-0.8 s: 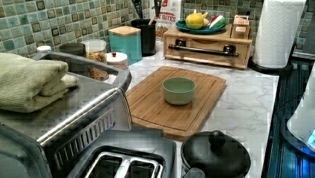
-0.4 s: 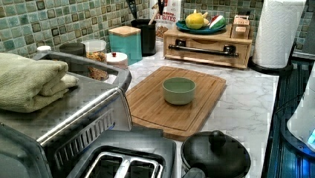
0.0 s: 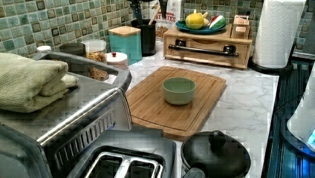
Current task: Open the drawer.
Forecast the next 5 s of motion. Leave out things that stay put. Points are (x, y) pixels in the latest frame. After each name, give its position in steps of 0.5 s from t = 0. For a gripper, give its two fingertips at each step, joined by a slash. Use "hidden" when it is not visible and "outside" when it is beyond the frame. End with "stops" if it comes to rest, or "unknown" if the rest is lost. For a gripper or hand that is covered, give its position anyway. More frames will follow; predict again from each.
wooden drawer with black handle: (207, 49) (207, 49) (207, 49) (207, 49) (207, 49) (207, 49) (207, 49) (206, 49) (205, 51) (204, 53) (202, 55)
black robot gripper: (140, 24)/(164, 20) (161, 30)/(176, 24) (178, 34)/(185, 27) (186, 37)/(190, 28) (186, 44)/(190, 34) (189, 55)/(193, 44) (195, 64)/(198, 52) (200, 73)/(202, 59) (196, 75)/(199, 61) (193, 77)/(197, 63) (189, 79)/(194, 64)

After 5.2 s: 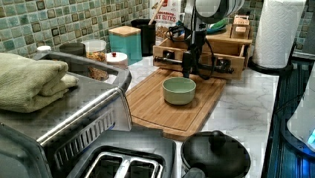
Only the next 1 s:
green bowl: (179, 91) (175, 96) (174, 97)
black robot gripper: (186, 79)/(191, 65) (180, 83)/(187, 69) (176, 84)/(184, 69)

